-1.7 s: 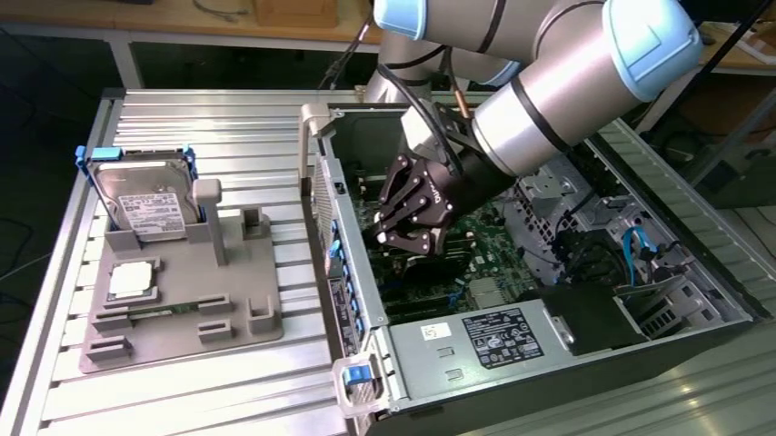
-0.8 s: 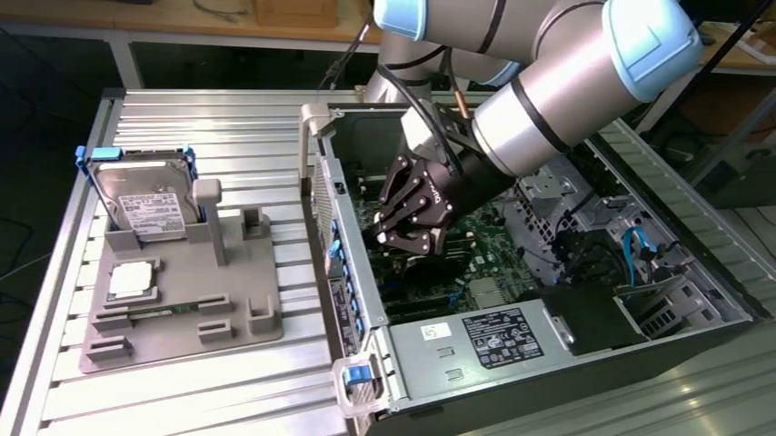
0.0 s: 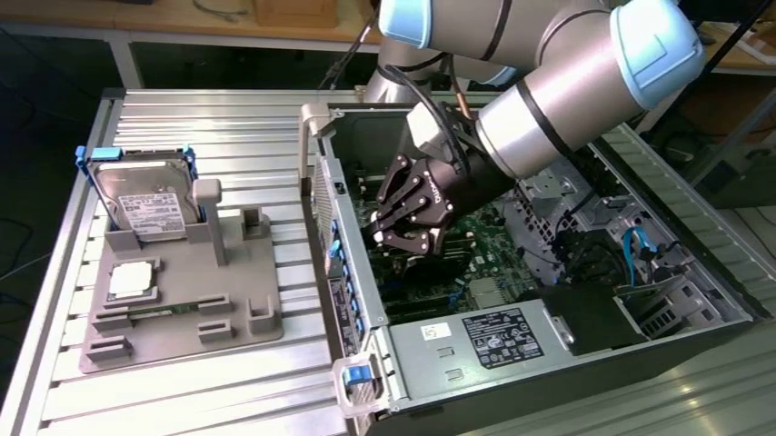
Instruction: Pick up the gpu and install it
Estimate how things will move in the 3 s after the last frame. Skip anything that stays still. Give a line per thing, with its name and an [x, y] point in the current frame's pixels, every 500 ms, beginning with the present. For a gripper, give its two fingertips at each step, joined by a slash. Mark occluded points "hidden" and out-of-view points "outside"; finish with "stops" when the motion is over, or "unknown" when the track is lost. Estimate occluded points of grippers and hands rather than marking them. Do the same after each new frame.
gripper: [362, 241]/[362, 242] [362, 243]/[362, 244] [361, 243]/[362, 244] [362, 243]/[362, 244] [367, 242]/[367, 243] [375, 238]/[375, 239] [379, 238]/[379, 238]

